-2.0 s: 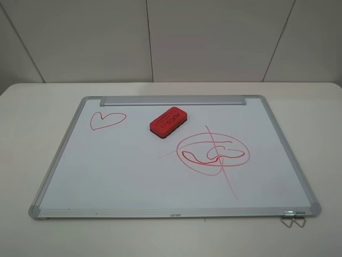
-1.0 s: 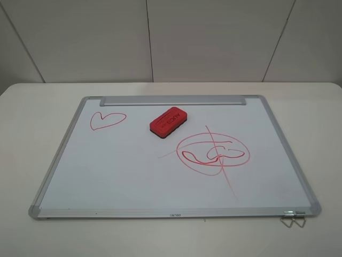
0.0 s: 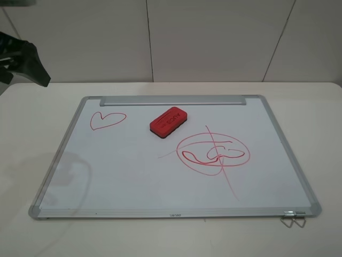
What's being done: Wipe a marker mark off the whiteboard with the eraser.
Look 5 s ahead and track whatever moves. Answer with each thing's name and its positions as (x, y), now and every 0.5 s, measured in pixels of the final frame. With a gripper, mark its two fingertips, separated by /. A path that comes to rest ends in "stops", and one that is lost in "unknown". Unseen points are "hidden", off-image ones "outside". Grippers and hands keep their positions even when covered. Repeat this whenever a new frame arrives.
black robot gripper: (8, 84)/(46, 86) (73, 90)/(105, 98) (138, 97)/(164, 111) (153, 103)/(178, 117) (155, 108)/(179, 122) (156, 113)/(179, 127) (156, 114)/(179, 128) (156, 114)/(180, 127) (157, 115)/(178, 127) (158, 117)/(177, 127) (156, 115)/(173, 125)

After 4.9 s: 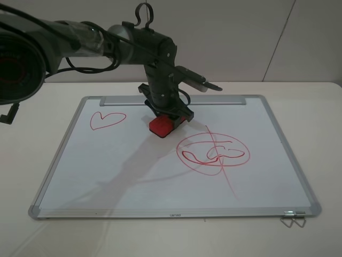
red whiteboard eraser: (168, 122) (149, 106) (109, 106) (80, 111) (85, 116) (96, 118) (126, 121) (144, 126) (116, 122) (93, 120) (84, 114)
black robot gripper: (159, 118)/(176, 127) (139, 103)/(158, 110) (98, 104)/(118, 109) (69, 110)/(90, 113) (74, 115)/(95, 119) (85, 116)/(105, 121) (116, 118)/(134, 125) (134, 123)/(152, 131) (105, 119)/(125, 125) (82, 118)/(103, 122) (72, 113)/(95, 116)

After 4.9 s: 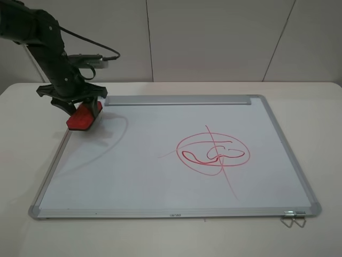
red whiteboard eraser: (84, 115) (84, 111) (84, 129) (84, 147) (84, 166) stops
black robot gripper: (73, 115)/(95, 117) (71, 110)/(96, 113) (71, 127)/(97, 129) (70, 144)/(99, 146) (70, 161)/(100, 163) (67, 146)/(106, 148) (54, 114)/(92, 117) (20, 77)/(41, 81) outside outside outside

